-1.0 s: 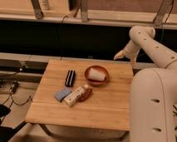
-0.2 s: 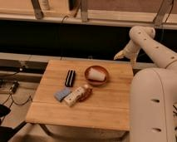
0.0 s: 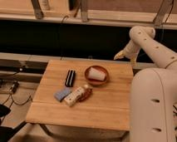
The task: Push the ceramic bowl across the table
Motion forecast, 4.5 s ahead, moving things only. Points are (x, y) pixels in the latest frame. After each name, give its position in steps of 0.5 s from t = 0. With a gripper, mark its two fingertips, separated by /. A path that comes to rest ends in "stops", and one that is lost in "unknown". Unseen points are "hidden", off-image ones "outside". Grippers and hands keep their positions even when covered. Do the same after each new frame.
brown ceramic bowl: (97, 76) (97, 76) (97, 76) (97, 76) (97, 76) (97, 76) (97, 76) (93, 75) (86, 73) (85, 73)
white paper cup: (97, 75) (97, 75) (97, 75) (97, 75) (97, 75) (97, 75) (97, 75) (93, 74) (86, 72) (84, 72)
robot's right gripper: (115, 62)/(131, 68) (118, 63)/(128, 67) (122, 65)/(124, 65) (118, 70)/(119, 70) (116, 75)/(117, 75) (116, 76)/(117, 76) (114, 79)/(115, 79) (107, 81)/(108, 81) (99, 78)/(100, 78) (94, 77)/(95, 77)

